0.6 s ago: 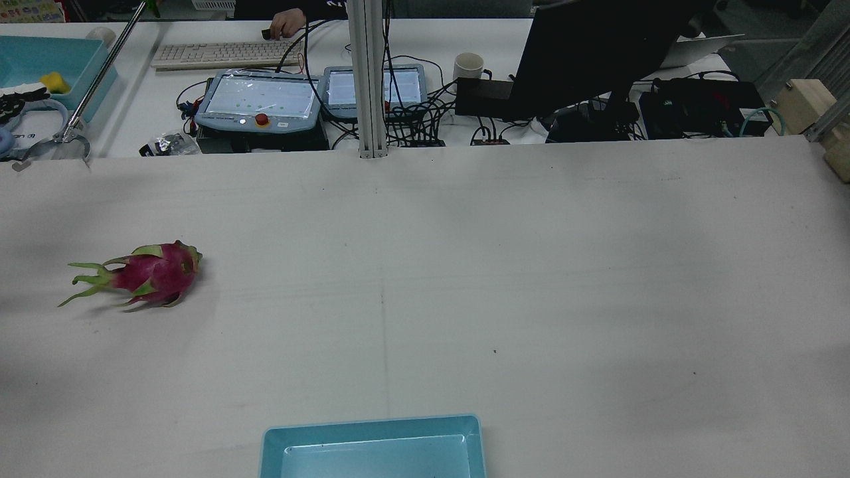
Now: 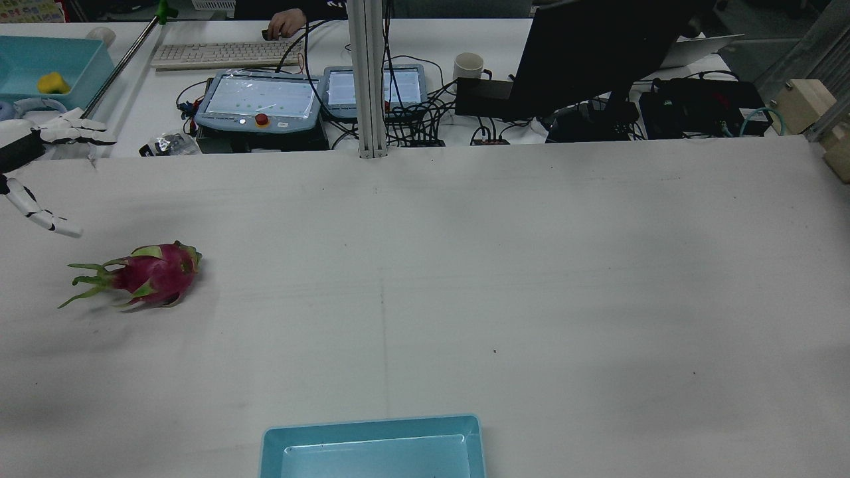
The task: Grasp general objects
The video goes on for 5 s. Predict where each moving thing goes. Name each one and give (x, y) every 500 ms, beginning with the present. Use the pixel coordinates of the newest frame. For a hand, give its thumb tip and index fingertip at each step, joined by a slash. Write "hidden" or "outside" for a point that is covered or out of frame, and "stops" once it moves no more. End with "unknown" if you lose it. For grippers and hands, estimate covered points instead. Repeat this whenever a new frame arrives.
pink dragon fruit: (153, 275) (153, 275) (153, 275) (153, 275) (153, 275) (153, 275) (152, 276) (151, 278) (156, 278) (179, 270) (252, 268)
white five-fingered robot hand: (80, 234)/(114, 139) (127, 254)/(150, 160) (174, 274)/(187, 181) (197, 291)/(204, 198) (179, 295)/(195, 207) (168, 299)/(190, 216) (164, 305)/(183, 226) (164, 310)/(175, 238) (169, 311)/(176, 244) (191, 304)/(203, 237) (256, 306)/(284, 230)

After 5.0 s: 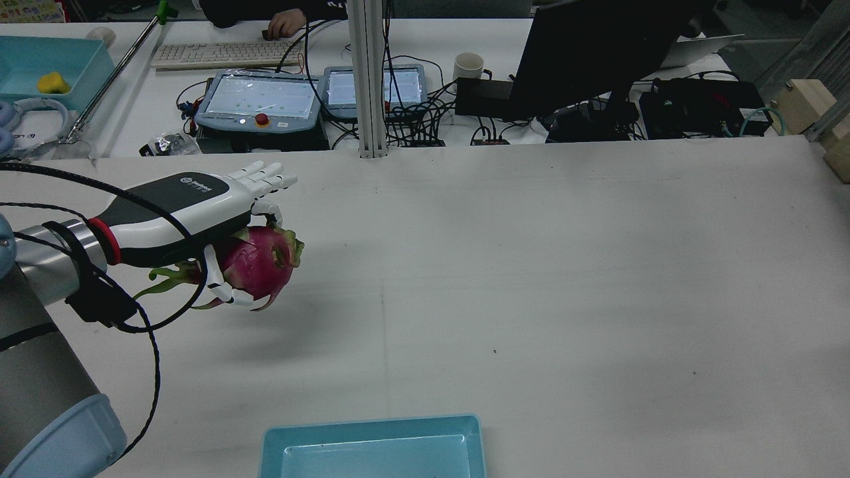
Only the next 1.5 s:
pink dragon fruit: (246, 263) (347, 357) (448, 452) (468, 476)
white five-fingered robot hand: (251, 301)/(278, 224) (336, 380)/(382, 323) (421, 458)/(487, 422) (429, 477)/(535, 431)

